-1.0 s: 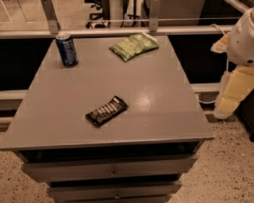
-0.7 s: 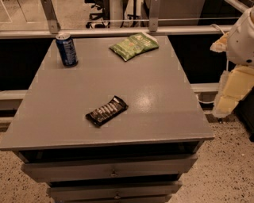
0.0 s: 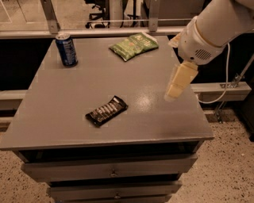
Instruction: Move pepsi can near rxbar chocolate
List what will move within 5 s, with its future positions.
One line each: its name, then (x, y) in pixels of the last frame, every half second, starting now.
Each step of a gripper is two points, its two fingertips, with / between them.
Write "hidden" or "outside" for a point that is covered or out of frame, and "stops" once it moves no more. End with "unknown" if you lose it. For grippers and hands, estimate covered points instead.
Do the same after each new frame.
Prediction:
blue pepsi can: (67, 50) (67, 50) (67, 50) (67, 50) (67, 50) (67, 50) (67, 50) (66, 49) (66, 48) (70, 47) (84, 54)
robot gripper with yellow fingers: (168, 99)/(169, 44) (139, 87)/(145, 36) (131, 81)/(141, 33) (111, 68)/(128, 28) (88, 59)/(111, 28) (75, 58)/(98, 30) (68, 56)/(90, 31) (63, 52)/(79, 34) (58, 48)/(69, 38) (62, 47)/(72, 38) (76, 53)/(85, 43)

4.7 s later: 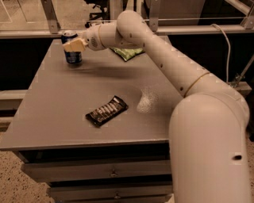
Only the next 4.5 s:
blue pepsi can: (71, 47) (90, 57) (111, 62) (130, 64) (133, 66) (131, 70) (127, 73) (124, 76) stops
robot gripper with yellow fingers: (64, 47)/(73, 38) (82, 56)/(91, 46) (103, 62)/(111, 52) (122, 65)/(129, 53) (125, 67)/(132, 55) (123, 71)/(130, 58) (119, 74)/(126, 61) (118, 79)/(129, 63) (124, 84)/(145, 61) (128, 88)/(156, 59)

